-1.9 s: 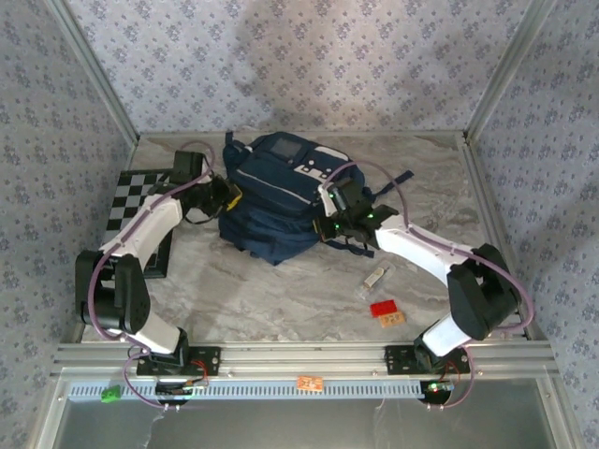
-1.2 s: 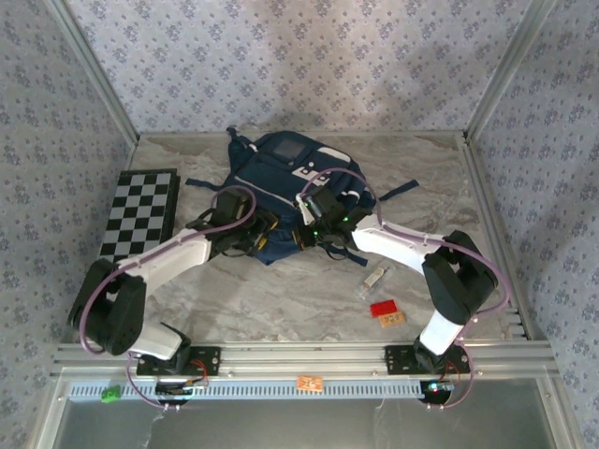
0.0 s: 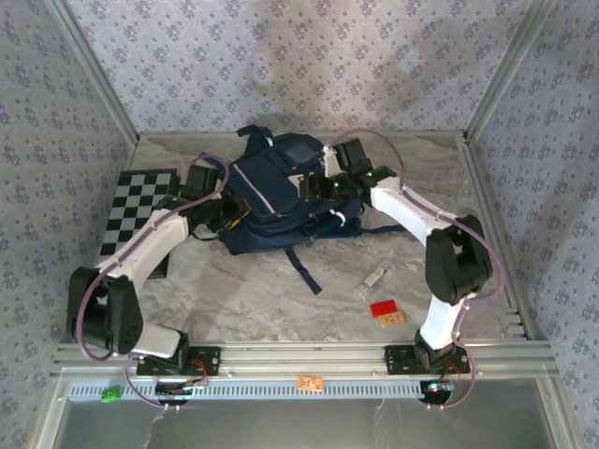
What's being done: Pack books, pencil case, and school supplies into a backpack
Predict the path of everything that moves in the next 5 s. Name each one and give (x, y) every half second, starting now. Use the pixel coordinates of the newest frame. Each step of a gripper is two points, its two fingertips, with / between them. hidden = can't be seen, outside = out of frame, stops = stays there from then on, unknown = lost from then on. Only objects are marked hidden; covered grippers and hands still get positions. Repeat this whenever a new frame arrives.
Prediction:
navy blue backpack: (280, 195) (280, 195) (279, 195) (276, 195) (274, 195) (275, 193) (285, 192) (301, 190) (294, 195) (281, 201) (269, 208)
left gripper: (250, 210)/(243, 202) (286, 220)/(282, 211) (316, 207)/(311, 198) (317, 203)/(312, 195) (314, 208)/(308, 200) (308, 205)/(303, 198) (307, 210)/(304, 200) (309, 221)/(309, 206) (305, 229)/(306, 214) (300, 236)/(302, 222) (295, 243)/(298, 231)
right gripper: (301, 196)/(300, 185) (296, 196)/(295, 187) (297, 196)/(295, 187) (295, 195)/(293, 186) (293, 195)/(291, 186) (294, 195)/(292, 186) (304, 186)/(303, 177) (320, 171)/(319, 162) (318, 180)/(317, 171) (311, 195)/(312, 185) (305, 210)/(306, 200)

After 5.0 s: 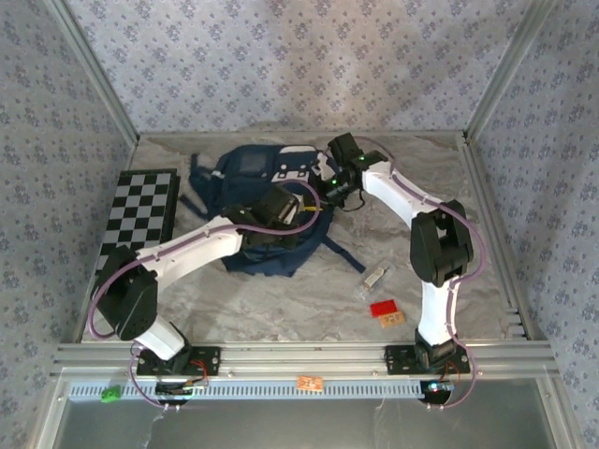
navy blue backpack: (269, 208) (283, 210) (288, 208) (288, 208) (288, 208) (288, 208) (289, 208) (291, 210) (291, 209) (288, 209) (285, 208)
small clear plastic case: (374, 280) (374, 280) (374, 280) (374, 280) (370, 280) (368, 277) (354, 259) (326, 223) (311, 212) (313, 207) (315, 201)
left gripper: (295, 243)/(298, 231) (277, 252)/(281, 240) (273, 252)/(275, 240) (284, 241)/(287, 233) (288, 234)/(292, 226) (286, 220)/(289, 214) (286, 212)/(288, 207) (294, 208)/(296, 202) (294, 206)/(296, 201) (296, 210)/(299, 203) (298, 213)/(301, 206)
right gripper: (305, 210)/(306, 200) (327, 203)/(329, 190) (340, 227)/(344, 208) (351, 271)/(358, 252) (352, 271)/(361, 257) (357, 273)/(373, 277) (345, 253)/(362, 256) (317, 214)/(333, 216) (305, 204)/(319, 204) (307, 202)/(318, 198) (308, 200)/(317, 192)

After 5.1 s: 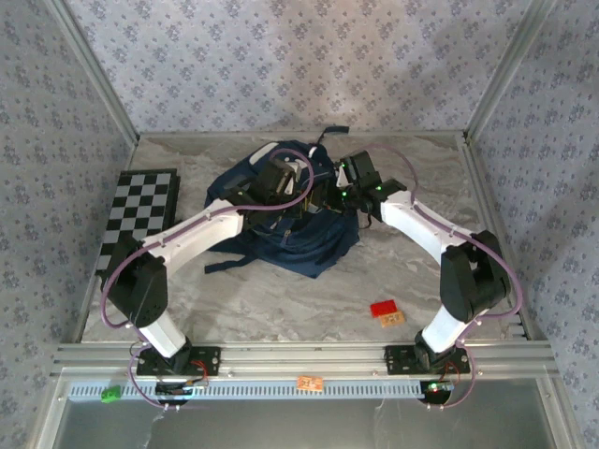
navy blue backpack: (285, 208) (285, 208) (286, 207) (286, 206) (286, 205) (286, 204) (285, 203) (288, 202) (295, 200) (302, 197) (294, 196)
left gripper: (299, 213)/(301, 207) (300, 213)/(303, 206) (301, 212)/(304, 205) (304, 211)/(307, 205) (281, 216)/(273, 205) (275, 226)/(269, 215) (271, 228)/(266, 217) (271, 225)/(266, 215) (273, 223)/(268, 213) (275, 220)/(270, 211) (272, 208)/(264, 198)
right gripper: (309, 200)/(316, 191) (308, 213)/(313, 196) (307, 218)/(311, 199) (314, 213)/(318, 195) (296, 255)/(299, 239) (285, 251)/(291, 239) (287, 253)/(294, 244) (287, 252)/(294, 244) (284, 250)/(290, 242) (281, 247)/(287, 240) (295, 243)/(296, 234)

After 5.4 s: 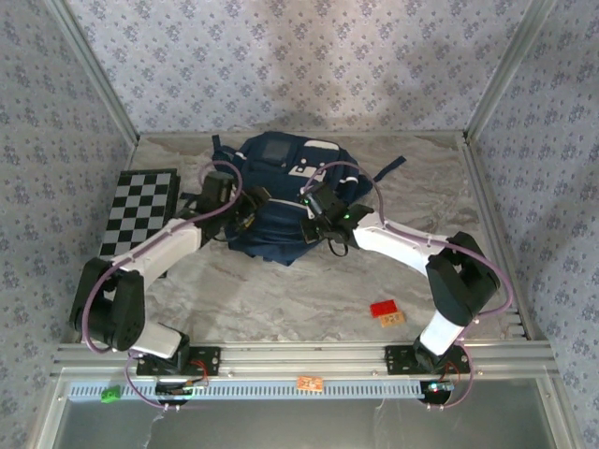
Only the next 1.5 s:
left gripper: (269, 198)/(259, 188) (244, 215)/(237, 202) (220, 232)/(214, 216) (200, 245)/(197, 227)
right gripper: (306, 240)/(302, 228) (335, 244)/(333, 230) (364, 248)/(363, 232) (387, 251)/(387, 234)

